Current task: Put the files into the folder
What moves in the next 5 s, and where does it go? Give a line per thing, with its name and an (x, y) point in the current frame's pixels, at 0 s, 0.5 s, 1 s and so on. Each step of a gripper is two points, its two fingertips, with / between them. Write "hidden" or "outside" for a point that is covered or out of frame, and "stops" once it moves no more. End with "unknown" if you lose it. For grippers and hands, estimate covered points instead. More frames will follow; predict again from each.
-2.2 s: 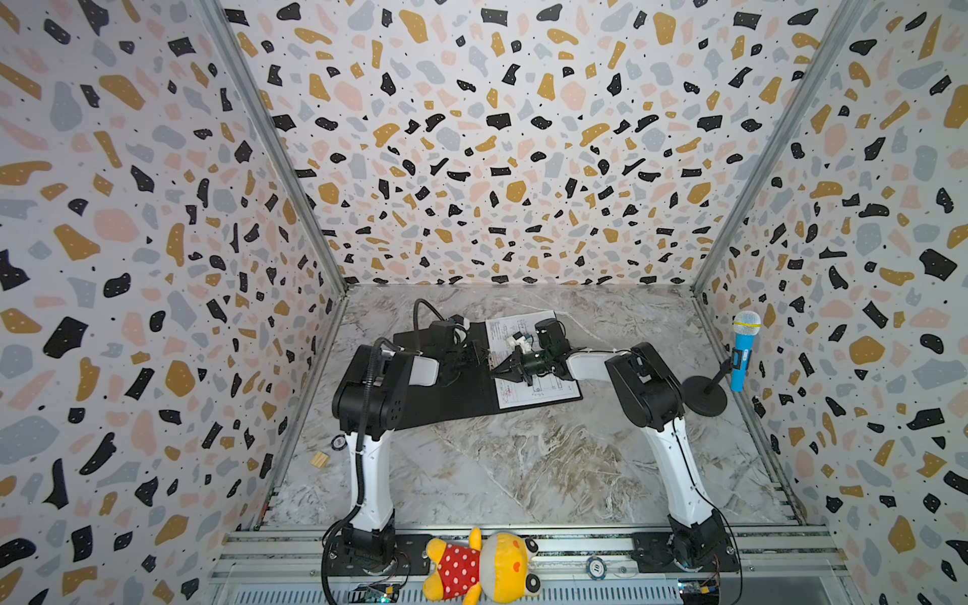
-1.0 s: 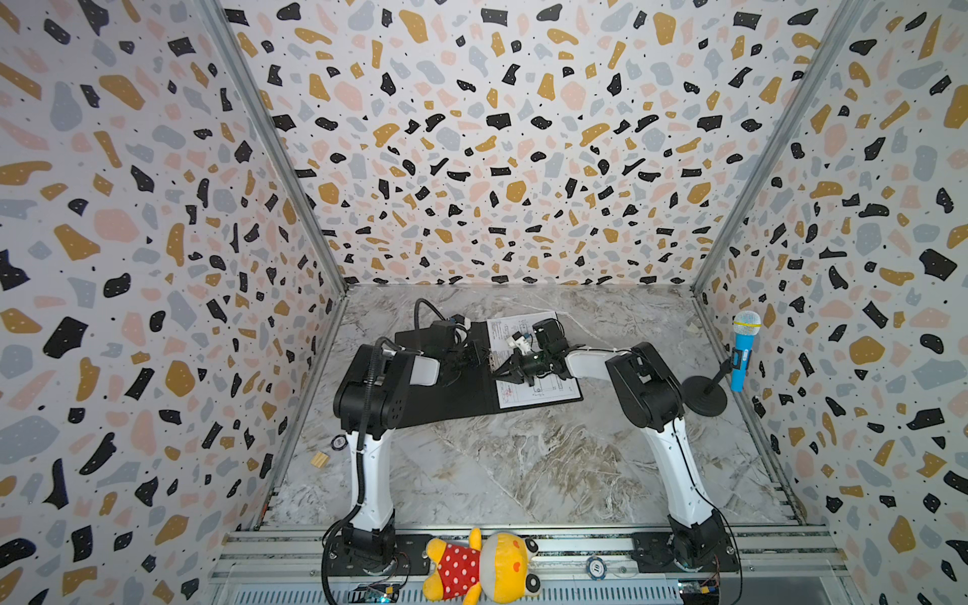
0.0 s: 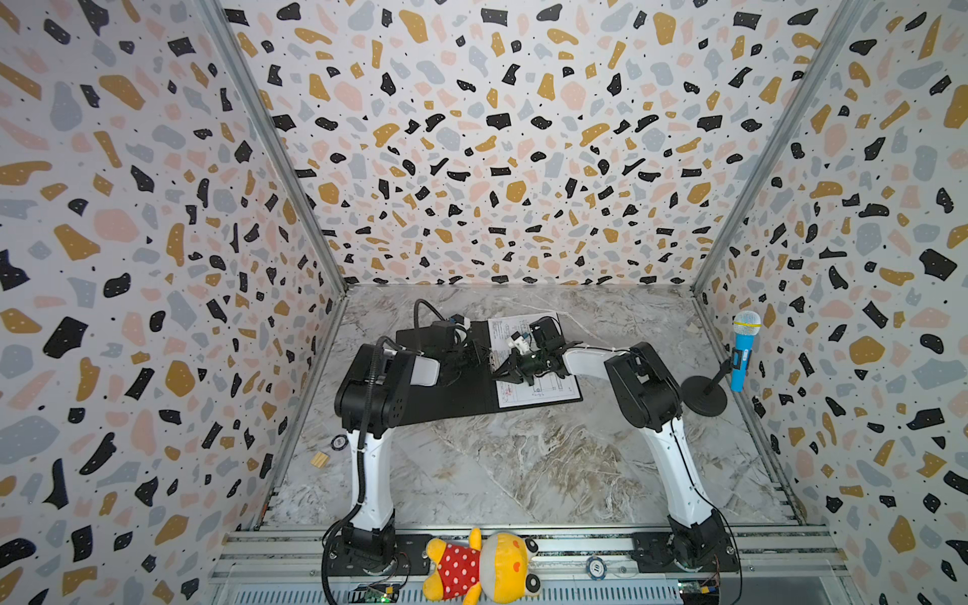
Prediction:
robot's left gripper: (487, 352)/(488, 352) (487, 352)/(488, 351) (487, 352)/(488, 351) (487, 352)/(488, 351) (492, 353)/(495, 352) (490, 352)/(506, 347) (471, 354)/(499, 348) (470, 354)/(498, 347) (464, 357)/(492, 347) (402, 365)/(431, 348) (363, 386)/(393, 365)
robot's right gripper: (493, 379)/(494, 379) (489, 372)/(494, 378) (491, 368)/(499, 378) (499, 360)/(505, 368) (551, 353)/(559, 361) (573, 356)/(590, 367) (575, 358)/(593, 369) (565, 362)/(582, 372) (559, 359)/(575, 368) (556, 357)/(571, 366) (551, 357)/(566, 365)

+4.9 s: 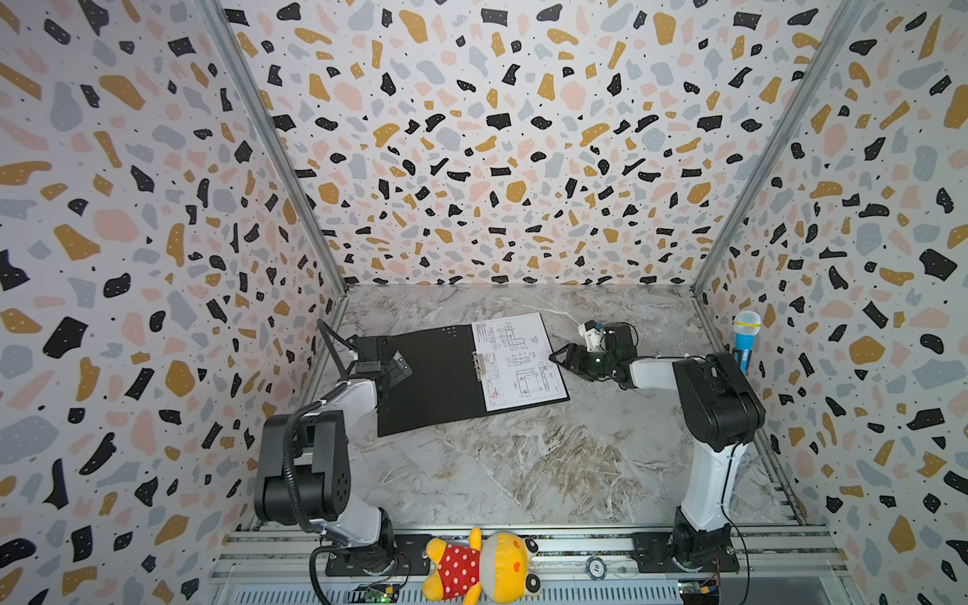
orange folder with black lining: (470, 371) (470, 371) (482, 366) (497, 364) (511, 362) (515, 357) (528, 349) (541, 353) (538, 361) (532, 371) (534, 370)
white printed sheets: (517, 360) (517, 360) (529, 358) (542, 360) (556, 361) (559, 361) (556, 361) (553, 361) hidden hidden hidden
robot's left gripper: (364, 382)/(394, 362) (375, 387)/(405, 369) (395, 374)/(424, 359) (425, 367)/(453, 354) (431, 365)/(455, 349) (435, 341)/(457, 325) (459, 314)/(479, 302) (515, 321)/(535, 313) (542, 316)/(568, 308) (492, 325)/(519, 315) (484, 362)/(510, 356)
robot's right gripper: (551, 357)/(566, 365) (547, 357)/(562, 366) (556, 359)/(570, 367) (580, 365)/(595, 374) (582, 364)/(599, 373) (584, 364)/(600, 373) (584, 365)/(600, 373) (577, 369)/(593, 378) stops

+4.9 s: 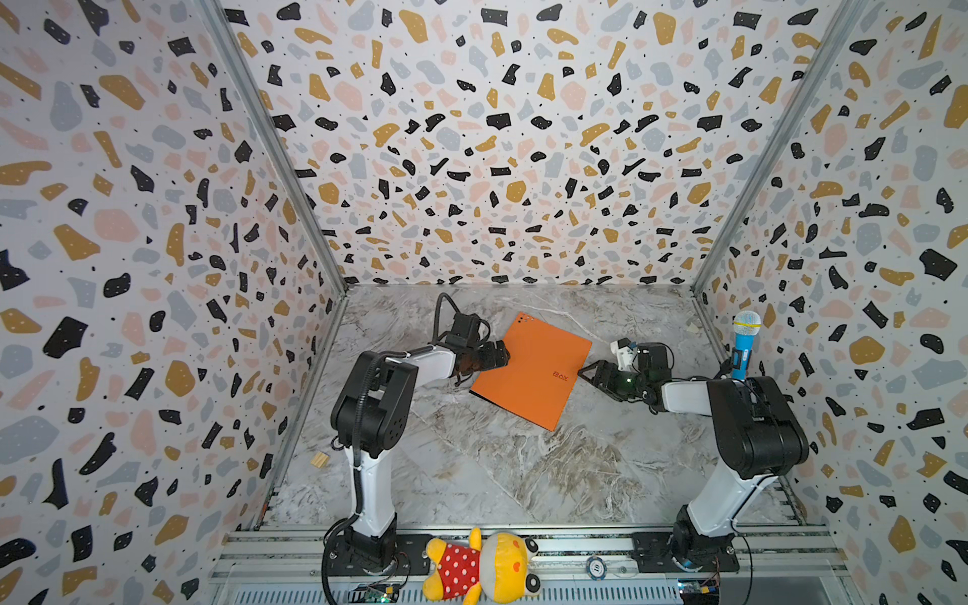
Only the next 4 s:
robot's left gripper: (482, 361)/(509, 354) (499, 376)/(526, 371) (475, 365)/(504, 356) (418, 351)/(453, 339) (375, 356)/(413, 342) (356, 365)/(395, 348) (351, 374)/(390, 358) (355, 390)/(394, 376) (355, 387)/(393, 373)
robot's right gripper: (579, 372)/(594, 383) (569, 357)/(583, 368) (587, 355)/(607, 363) (629, 364)/(664, 364) (646, 359)/(685, 361) (647, 373)/(684, 377) (632, 369)/(670, 368) stops

